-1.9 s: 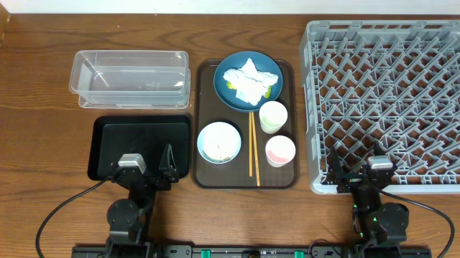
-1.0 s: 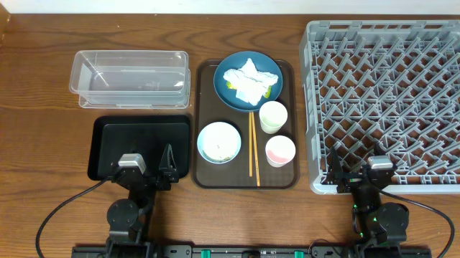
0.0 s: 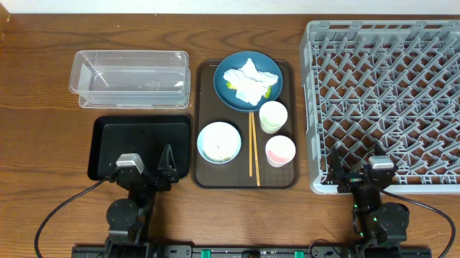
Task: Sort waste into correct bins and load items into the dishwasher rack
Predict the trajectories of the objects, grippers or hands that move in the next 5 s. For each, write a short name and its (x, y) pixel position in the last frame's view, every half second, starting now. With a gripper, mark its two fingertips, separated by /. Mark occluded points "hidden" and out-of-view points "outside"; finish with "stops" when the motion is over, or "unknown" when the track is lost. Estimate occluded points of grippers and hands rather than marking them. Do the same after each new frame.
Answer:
robot's left gripper: (137, 149)/(168, 146) (136, 147)/(168, 140) (135, 152)/(169, 143) (161, 102)/(194, 97) (213, 63)/(244, 66) (236, 84)/(263, 88) (242, 92)/(256, 95) (238, 92)/(257, 95) (244, 92)/(251, 93) (247, 92)/(247, 93) (237, 66)/(238, 66)
robot's right gripper: (334, 147)/(374, 145) (343, 137)/(385, 136) (339, 132)/(381, 131) stops

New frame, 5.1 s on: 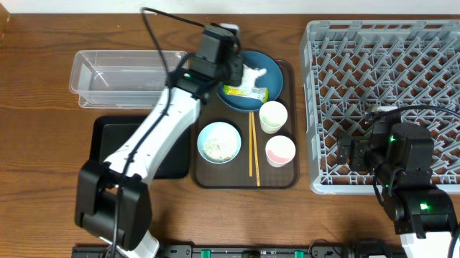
crumpled white napkin: (244, 76) (178, 59) (166, 74) (158, 84) stops
robot's left gripper: (230, 61)/(231, 61) (160, 45)/(161, 45) (146, 57)/(163, 53) (206, 59)/(226, 55) (234, 78)/(259, 66) (234, 89)/(254, 70) (229, 76)/(255, 56) (232, 93)/(257, 75) (236, 99)/(259, 82) (247, 92)/(251, 89) (247, 88)/(248, 87)

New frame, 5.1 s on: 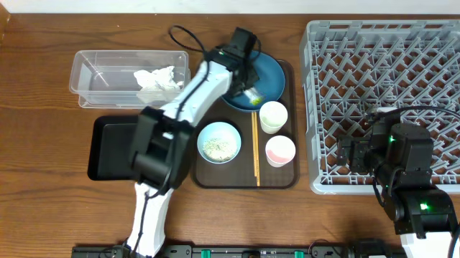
yellow-green snack wrapper: (244, 87) (178, 67) (145, 81) stops
light blue bowl: (219, 143) (219, 143) (219, 143) (219, 143) (219, 143) (219, 143) (219, 143) (219, 142) (218, 139) (201, 136) (164, 134)
rice leftovers: (218, 148) (218, 148) (218, 148) (218, 148) (218, 148) (218, 148) (218, 148) (218, 147) (217, 145) (200, 142) (162, 139)
robot's left gripper: (243, 83)/(243, 82) (167, 58)/(168, 58) (134, 79)/(142, 66) (137, 76)/(157, 60) (185, 105)/(212, 103) (220, 128)/(244, 130) (227, 136)/(249, 138) (237, 143)/(245, 144) (238, 145)/(239, 145) (221, 136)/(222, 136) (178, 123)/(178, 123)

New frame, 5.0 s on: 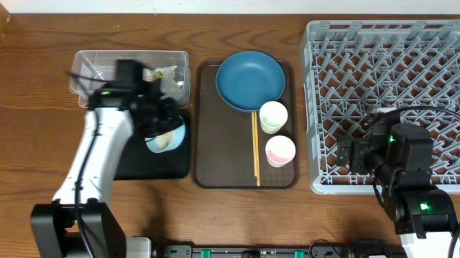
light blue bowl: (165, 133) (162, 134) (162, 129) (162, 128) (160, 127) (158, 125) (170, 124) (192, 128) (212, 134) (223, 133) (223, 131)
rice leftovers: (163, 138) (154, 147) (155, 149) (156, 149) (157, 149) (157, 148) (157, 148) stops
robot's left gripper: (180, 123)/(181, 123) (165, 124)/(165, 124) (157, 115)/(157, 114) (158, 119)/(158, 118) (156, 112)/(155, 112) (153, 113)/(153, 113) (161, 113)/(161, 112) (221, 127)/(221, 127) (230, 134)/(240, 136) (246, 134)/(259, 138) (259, 146)/(272, 152)

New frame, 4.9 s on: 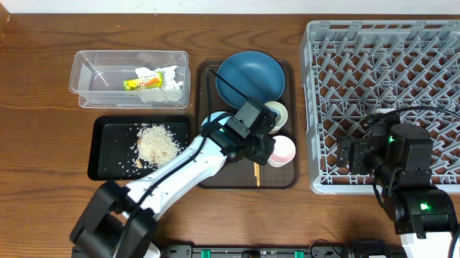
pink cup: (280, 151) (271, 156) (252, 118) (264, 110) (271, 120) (274, 122) (274, 122) (309, 111) (353, 97) (448, 106) (459, 150)
robot's left gripper: (260, 145)/(273, 151) (261, 154)/(262, 154) (241, 114)/(242, 114) (260, 114)/(260, 114) (269, 124)/(270, 124) (272, 126)/(272, 125) (272, 126)/(272, 126) (257, 125)/(262, 123) (204, 113)/(212, 111) (193, 110)/(203, 108) (193, 111)/(203, 109)
robot's right gripper: (338, 138)/(379, 137) (338, 139)/(379, 138) (343, 133)/(385, 134) (286, 147)/(305, 132) (277, 138)/(284, 113) (269, 138)/(272, 116) (269, 135)/(272, 118) (273, 133)/(282, 122) (349, 107)/(369, 108) (445, 114)/outside (458, 141)/outside

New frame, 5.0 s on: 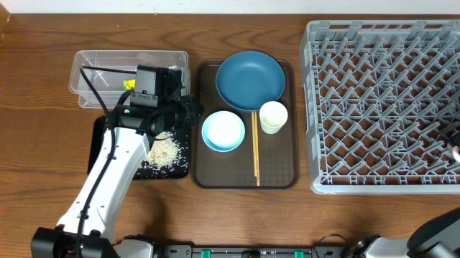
robot's left gripper: (193, 111)/(203, 109) (193, 111)/(203, 109) (192, 112)/(203, 110) (192, 112)/(203, 110) (192, 113)/(203, 111) (192, 113)/(203, 111) (191, 114)/(204, 111) (211, 95)/(225, 95) (248, 101)/(262, 104) (257, 121)/(263, 122) (258, 122)/(259, 122)
robot's right gripper: (458, 141)/outside (452, 118)/outside (453, 117)/outside outside outside outside outside (451, 105)/outside (397, 100)/(419, 112) (396, 103)/(419, 115) (394, 103)/(419, 118)

